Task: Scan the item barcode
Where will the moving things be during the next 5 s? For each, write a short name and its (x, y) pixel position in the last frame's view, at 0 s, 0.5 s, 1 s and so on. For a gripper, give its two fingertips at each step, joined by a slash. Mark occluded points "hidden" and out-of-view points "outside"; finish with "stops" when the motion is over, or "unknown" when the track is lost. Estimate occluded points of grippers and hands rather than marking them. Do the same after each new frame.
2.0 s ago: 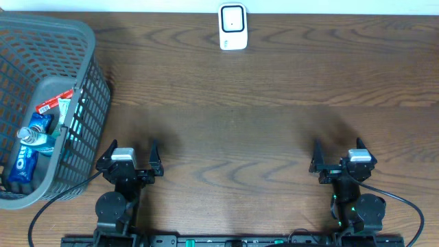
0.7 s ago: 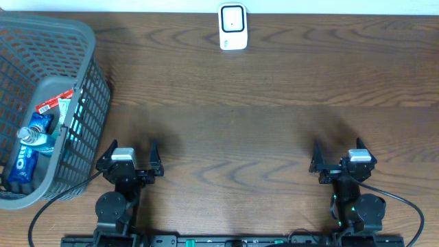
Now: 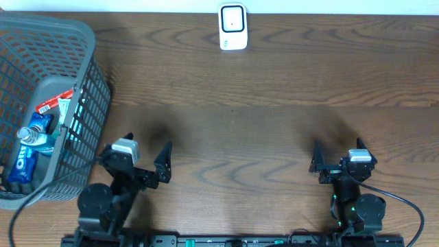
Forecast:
teal Listerine bottle: (38, 140) (38, 140) hidden (38, 140) (38, 140) (38, 140) (38, 140) (38, 140) (10, 108) (47, 74) (147, 95)
robot's left gripper: (132, 134)/(168, 141) (123, 122)/(163, 128) (53, 110)/(102, 93) outside/(9, 97) (4, 156)/(9, 117) (20, 160)/(26, 124) (36, 156)/(39, 133) (36, 150)/(39, 136) outside (39, 86)/(45, 72) (136, 90)/(151, 89)

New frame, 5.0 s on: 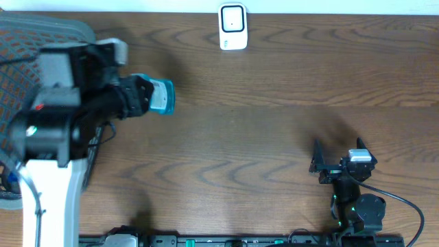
teal Listerine bottle: (147, 95) (175, 113) (188, 107) (194, 103) (196, 107) (197, 109) (206, 122) (216, 135) stops
robot's left gripper: (136, 90)/(151, 89) (171, 100)/(183, 105) (188, 95)/(197, 103) (191, 91)/(200, 99) (193, 94)/(201, 102) (187, 87)/(208, 109) (182, 73)/(206, 98) (168, 66)/(195, 90) (4, 66)/(47, 39) (32, 99)/(62, 79) (57, 116)/(87, 108)

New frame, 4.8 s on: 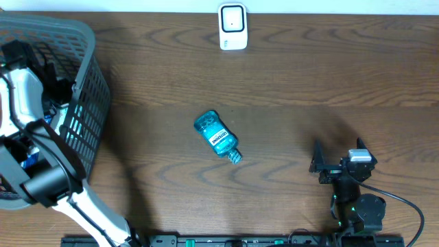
pale green packet: (65, 118) (65, 118) (38, 69) (136, 47) (233, 84) (251, 118) (254, 121) stops
robot's left gripper: (50, 111)/(81, 101) (70, 115)/(80, 113) (23, 73)/(32, 69) (157, 7)/(167, 9) (242, 86)/(250, 88) (251, 112)/(263, 116) (219, 64)/(252, 70) (5, 69)/(43, 38) (26, 167)/(22, 132) (29, 161)/(13, 130) (39, 161)/(25, 133)

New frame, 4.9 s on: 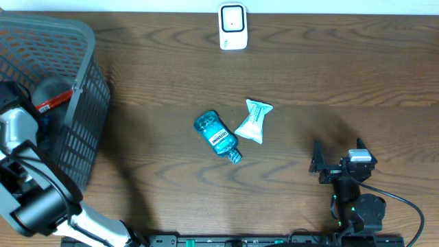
blue Oreo pack: (31, 148) (33, 146) (21, 123) (45, 76) (127, 74) (171, 120) (173, 123) (174, 126) stops
robot's left gripper: (38, 161)/(23, 133) (34, 150)/(31, 144) (22, 140)/(22, 139) outside (161, 84)/(163, 84) (177, 121)/(179, 121) (167, 115)/(186, 113) (172, 109)/(174, 109) (169, 123)/(171, 122) (96, 59)/(136, 43) outside/(7, 66)

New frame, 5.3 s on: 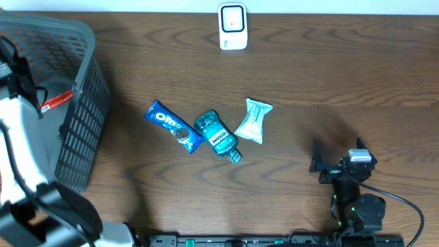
red stick sachet: (55, 102) (55, 102) hidden hidden (59, 91) (59, 91) hidden hidden hidden (42, 41) (110, 56)
grey plastic basket: (47, 110) (47, 110) (47, 110) (47, 110) (47, 110) (47, 110) (48, 105) (49, 100) stops
robot's left gripper: (24, 109)/(13, 72) (52, 101)/(37, 71) (67, 94)/(60, 79) (68, 89)/(68, 88) (5, 61)/(5, 59) (35, 92)/(33, 58) (72, 99)/(68, 68) (77, 89)/(74, 71) (73, 95)/(73, 94) (6, 62)/(6, 60) (187, 56)/(188, 55)

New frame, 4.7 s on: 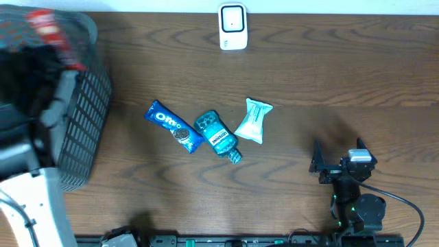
red stick sachet: (55, 40) (146, 66) (237, 92) (244, 94) stops
robot's left gripper: (63, 49)/(63, 47) (234, 77)/(235, 77) (223, 86)/(251, 85) (204, 53)/(240, 57) outside outside/(66, 47) outside/(57, 75) outside/(56, 87) outside/(47, 146) (7, 171)/(58, 144) (2, 180)/(49, 148)
robot's right gripper: (317, 140)/(355, 138) (317, 140)/(355, 138) (317, 140)/(355, 138) (317, 140)/(355, 138) (316, 140)/(354, 138) (307, 142)/(340, 139) (291, 152)/(316, 154) (281, 145)/(302, 143) (281, 148)/(303, 151) (260, 138)/(292, 145) (253, 138)/(285, 145)

